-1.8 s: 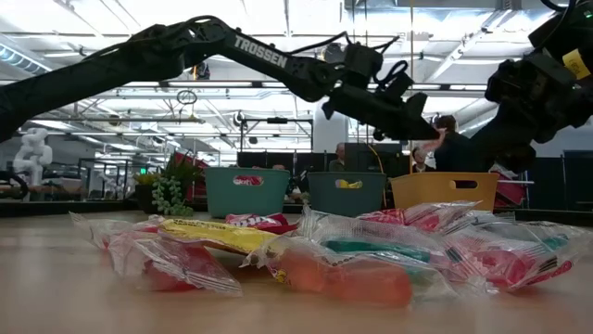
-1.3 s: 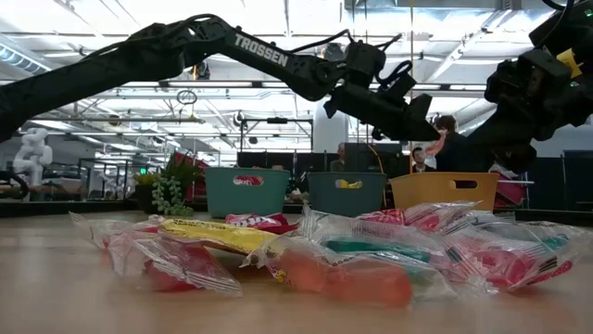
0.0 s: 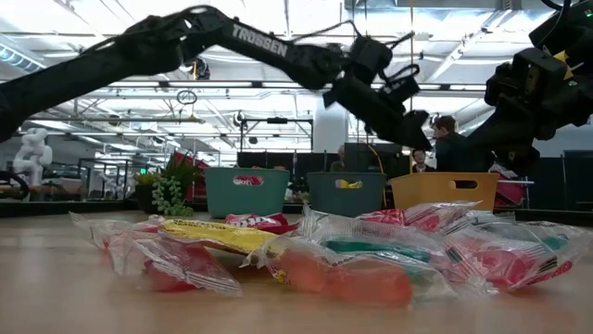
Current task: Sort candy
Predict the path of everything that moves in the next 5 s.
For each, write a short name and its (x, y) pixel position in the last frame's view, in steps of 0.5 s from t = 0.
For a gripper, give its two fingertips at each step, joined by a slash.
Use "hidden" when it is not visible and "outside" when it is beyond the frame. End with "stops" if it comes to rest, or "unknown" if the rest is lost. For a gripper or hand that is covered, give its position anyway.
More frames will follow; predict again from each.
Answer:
red jelly candy in clear wrapper: (120, 233) (120, 233) (120, 233) (120, 233) (120, 233) (120, 233) (119, 232) (118, 232) (118, 230) (118, 228) (144, 200)
robot's left gripper: (419, 140)/(431, 144) (368, 114)/(382, 111) (351, 86)/(368, 91) (326, 90)/(355, 87) (264, 66)/(288, 45) (169, 151)/(164, 137) (133, 228)/(114, 231) (106, 229)/(82, 234) (138, 162)/(134, 143) (142, 250)/(146, 248) (128, 217)/(128, 217)

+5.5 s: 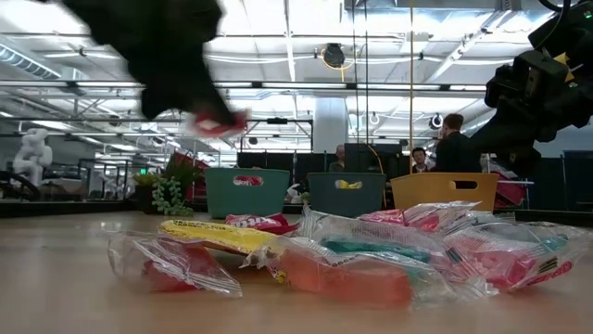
red jelly candy in clear wrapper: (218, 123) (313, 129) (409, 135) hidden hidden hidden hidden hidden hidden hidden hidden
robot's left gripper: (233, 125)/(233, 124) (372, 88)/(373, 87) (432, 117)/(433, 116) (428, 138)/(440, 133) (433, 127)/(446, 121) (419, 96)/(429, 87) (414, 89)/(424, 78) (305, 81)/(312, 68) (205, 92)/(204, 81) (179, 91)/(172, 78) (176, 95)/(169, 82)
robot's right gripper: (463, 151)/(463, 151) (463, 151)/(463, 151) (463, 151)/(463, 151) (463, 151)/(463, 151) (463, 151)/(463, 151) (463, 151)/(463, 151) (462, 149)/(462, 149) (459, 149)/(459, 149) (456, 147)/(456, 147) (435, 108)/(430, 120) (387, 137)/(376, 143)

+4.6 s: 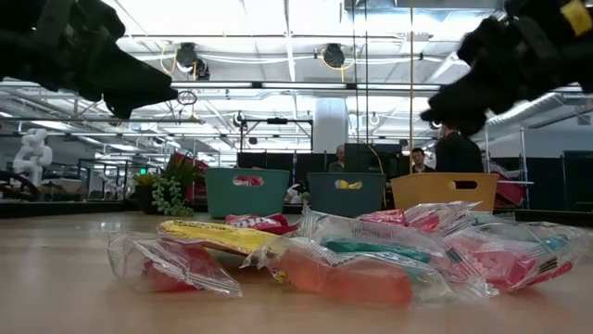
red candy packet: (383, 221) (383, 221) (381, 222) (374, 216) (363, 187) (322, 135) (278, 125) hidden hidden hidden hidden
red Skittles packet: (261, 224) (261, 224) (254, 223) (243, 223) stops
robot's left gripper: (177, 92)/(170, 79) (176, 95)/(169, 82) (170, 86)/(162, 71) (174, 87)/(166, 73) (171, 80)/(160, 66) (154, 73)/(141, 58) (150, 86)/(136, 68) stops
robot's right gripper: (428, 105)/(421, 117) (388, 157)/(374, 161) (377, 234)/(364, 229) (374, 238)/(373, 238) (387, 195)/(387, 195) (317, 95)/(317, 95) (271, 137)/(276, 138) (257, 135)/(269, 139) (289, 131)/(299, 134) (297, 97)/(304, 109) (257, 156)/(256, 161)

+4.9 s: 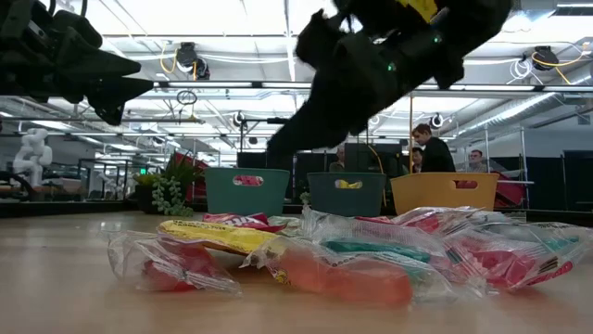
red Skittles packet: (243, 223) (244, 225) (247, 218) (258, 146) (254, 111) (254, 129) (251, 176) stops
green jelly candy in clear wrapper: (293, 226) (293, 226) (293, 226) (293, 226) (293, 226) (293, 226) (293, 226) (293, 226) (293, 226) (290, 225) (294, 166)
robot's right gripper: (269, 142)/(269, 149) (237, 224)/(236, 219) (250, 238)/(249, 237) (251, 147)/(251, 148) (246, 71)/(247, 72) (246, 107)/(249, 108) (248, 106)/(262, 114) (311, 95)/(318, 101) (307, 99)/(317, 113) (296, 207)/(311, 206) (303, 236)/(307, 233)

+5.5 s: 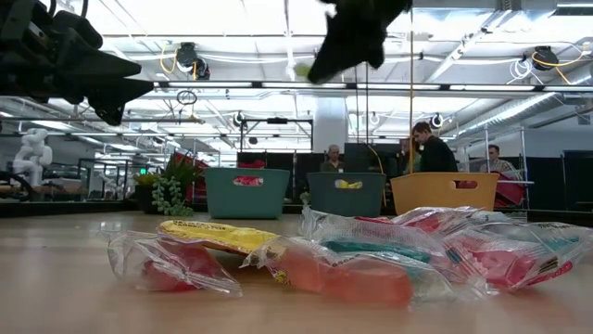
green jelly candy in clear wrapper: (305, 71) (373, 75) (439, 150) hidden hidden hidden hidden hidden hidden hidden hidden
teal jelly candy in clear wrapper: (486, 225) (486, 225) (486, 225) (486, 225) (486, 225) (486, 225) (486, 225) (487, 227) (491, 228) (490, 203) (441, 127)
teal jelly candy in clear wrapper: (550, 242) (550, 242) (550, 242) (550, 242) (550, 242) (550, 242) (550, 242) (552, 243) (561, 245) (576, 249) (576, 249)
pink jelly candy in clear wrapper: (431, 223) (431, 223) (431, 223) (431, 223) (431, 223) (431, 223) (431, 223) (430, 223) (427, 223) (418, 224) (418, 224)
robot's right gripper: (311, 86)/(312, 86) (375, 84)/(375, 84) (443, 156)/(444, 156) (437, 165)/(452, 166) (433, 165)/(451, 167) (384, 113)/(387, 120) (424, 143)/(418, 154) (520, 192)/(496, 201) (492, 262)/(462, 252) (515, 203)/(513, 203) (434, 111)/(434, 111)

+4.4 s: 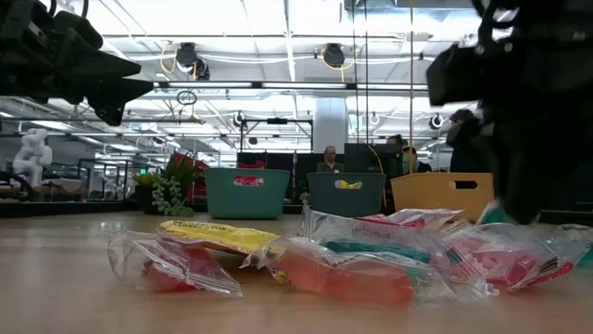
teal jelly candy in clear wrapper: (500, 218) (451, 142) hidden hidden hidden hidden hidden hidden hidden hidden hidden
teal jelly candy in clear wrapper: (576, 249) (576, 249) (576, 249) (576, 249) (576, 249) (576, 249) (576, 249) (571, 251) (551, 173) (442, 89) (445, 135)
robot's right gripper: (504, 226)/(501, 226) (439, 119)/(439, 119) (445, 128)/(446, 127) (431, 133)/(444, 130) (429, 134)/(444, 130) (412, 125)/(413, 132) (484, 130)/(462, 147) outside/(540, 259) (528, 179)/(525, 180) (437, 91)/(437, 91) (438, 136)/(441, 136)

